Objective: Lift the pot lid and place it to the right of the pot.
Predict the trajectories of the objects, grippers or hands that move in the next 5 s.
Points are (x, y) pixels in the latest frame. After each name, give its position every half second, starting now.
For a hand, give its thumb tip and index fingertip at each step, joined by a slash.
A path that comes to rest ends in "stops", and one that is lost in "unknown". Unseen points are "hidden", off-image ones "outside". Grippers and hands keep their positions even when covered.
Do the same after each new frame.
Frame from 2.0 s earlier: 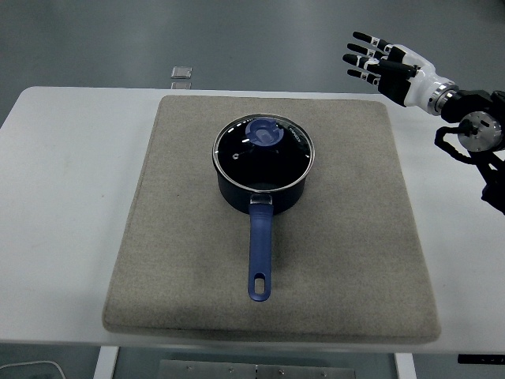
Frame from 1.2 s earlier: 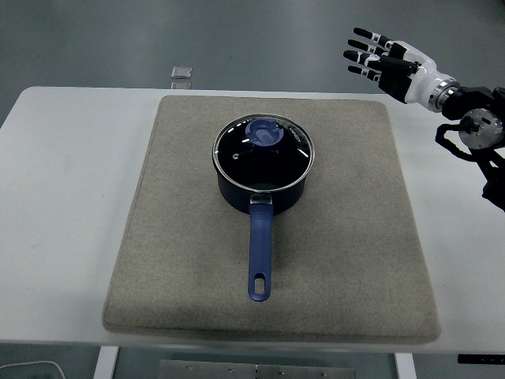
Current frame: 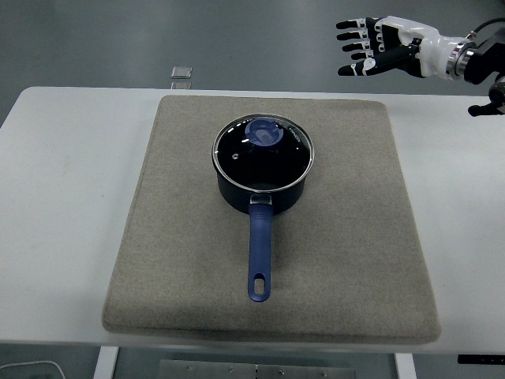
glass lid with blue knob: (264, 152) (264, 152) (264, 152) (264, 152) (264, 152) (264, 152) (264, 153) (264, 154) (263, 150) (275, 139) (311, 126)
black and white robot hand: (339, 72)/(337, 25) (315, 98)/(292, 46) (296, 126)/(256, 83) (287, 141)/(242, 106) (278, 150)/(235, 118) (276, 153)/(232, 123) (279, 152)/(243, 122) (278, 151)/(244, 122) (277, 146)/(242, 120) (288, 135)/(255, 112) (322, 121)/(293, 100)

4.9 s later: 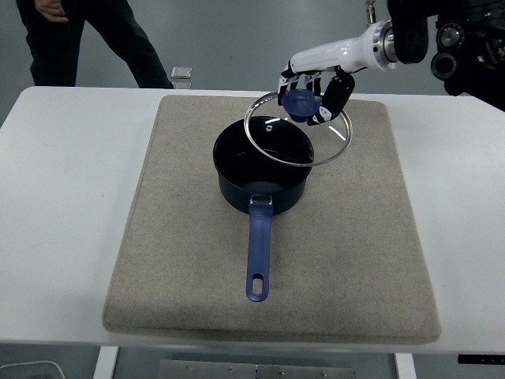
glass lid with blue knob: (297, 128) (350, 119) (373, 146) (365, 171) (356, 179) (354, 181) stops
black and white robot hand: (309, 123)/(279, 103) (362, 114)/(334, 93) (384, 142)/(360, 122) (375, 168)/(353, 147) (366, 178)/(344, 156) (365, 179)/(341, 156) (369, 183)/(338, 150) (356, 154)/(328, 114) (338, 102)/(330, 59) (348, 60)/(352, 31) (355, 65)/(363, 42)

